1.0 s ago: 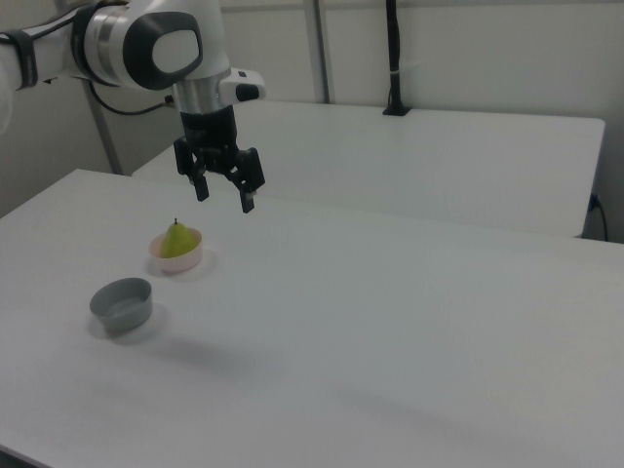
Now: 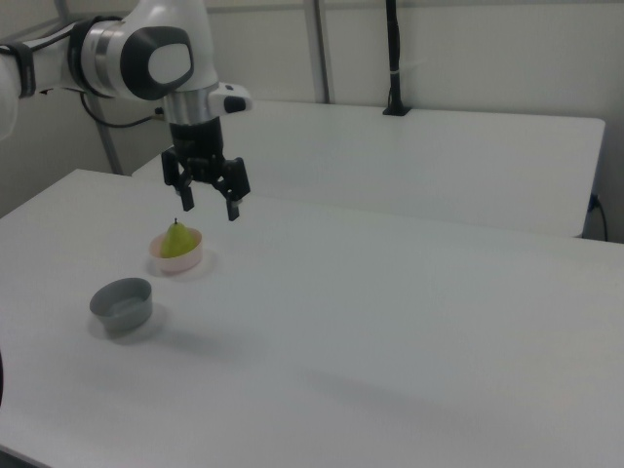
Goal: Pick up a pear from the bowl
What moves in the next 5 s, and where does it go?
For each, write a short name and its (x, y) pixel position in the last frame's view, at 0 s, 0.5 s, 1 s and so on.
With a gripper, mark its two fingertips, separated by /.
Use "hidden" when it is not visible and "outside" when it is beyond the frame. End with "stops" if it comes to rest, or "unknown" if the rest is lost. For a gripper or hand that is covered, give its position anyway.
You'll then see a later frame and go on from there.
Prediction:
green pear: (177, 244) (177, 244) (177, 244) (177, 244) (177, 244) (185, 232) (194, 217) (203, 203) (239, 235) (282, 280) (311, 310)
gripper: (235, 218)/(193, 210) (204, 208)/(165, 201) (186, 208)/(149, 202) (180, 225)/(147, 218) (189, 241)/(158, 236) (185, 241)/(165, 237) (193, 223)/(173, 219) (208, 197)/(187, 192) (269, 228)/(246, 222) (310, 283)/(286, 278) (331, 302)/(297, 295)

